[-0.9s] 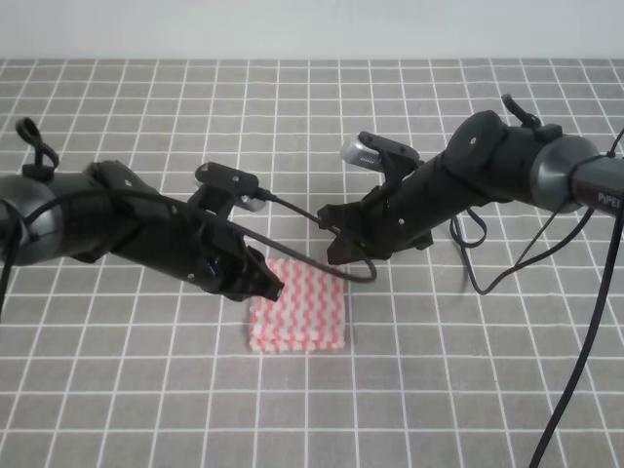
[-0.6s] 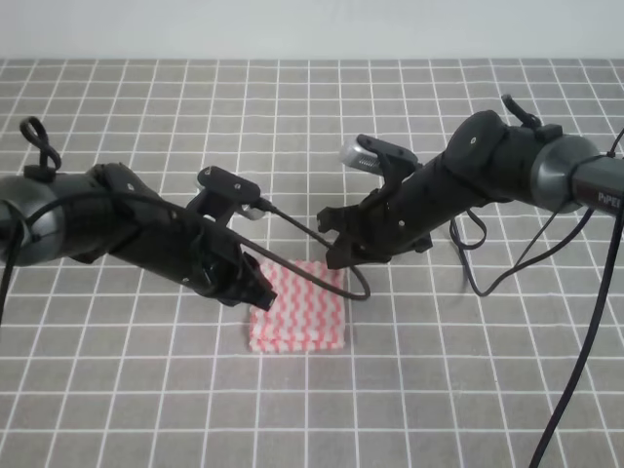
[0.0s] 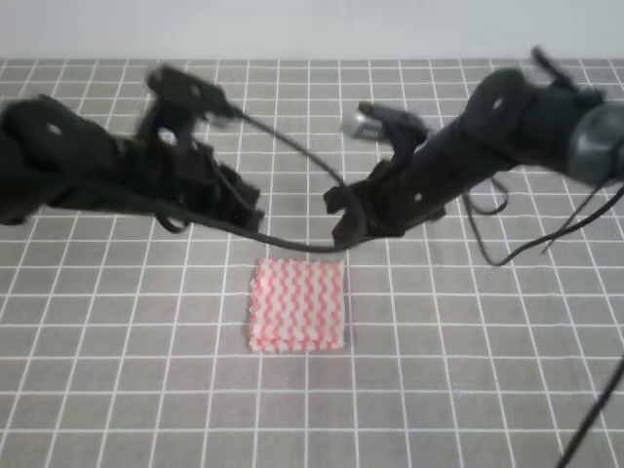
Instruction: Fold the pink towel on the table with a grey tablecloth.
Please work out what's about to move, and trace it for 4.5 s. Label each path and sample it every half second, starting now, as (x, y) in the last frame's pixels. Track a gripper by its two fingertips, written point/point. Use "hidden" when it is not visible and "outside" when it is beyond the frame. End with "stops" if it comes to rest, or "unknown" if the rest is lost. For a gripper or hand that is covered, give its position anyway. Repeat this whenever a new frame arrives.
left gripper: (258, 193)/(258, 225) (147, 218)/(146, 305) (42, 332)/(29, 431) (17, 382)/(1, 466) (18, 389)/(1, 466) (21, 391)/(3, 466) (23, 392)/(4, 466) (23, 392)/(4, 466) (23, 392)/(4, 466) (15, 404)/(0, 466)
right gripper: (326, 200)/(335, 240) (413, 235)/(417, 254) (551, 289)/(584, 373) outside outside outside outside outside outside outside

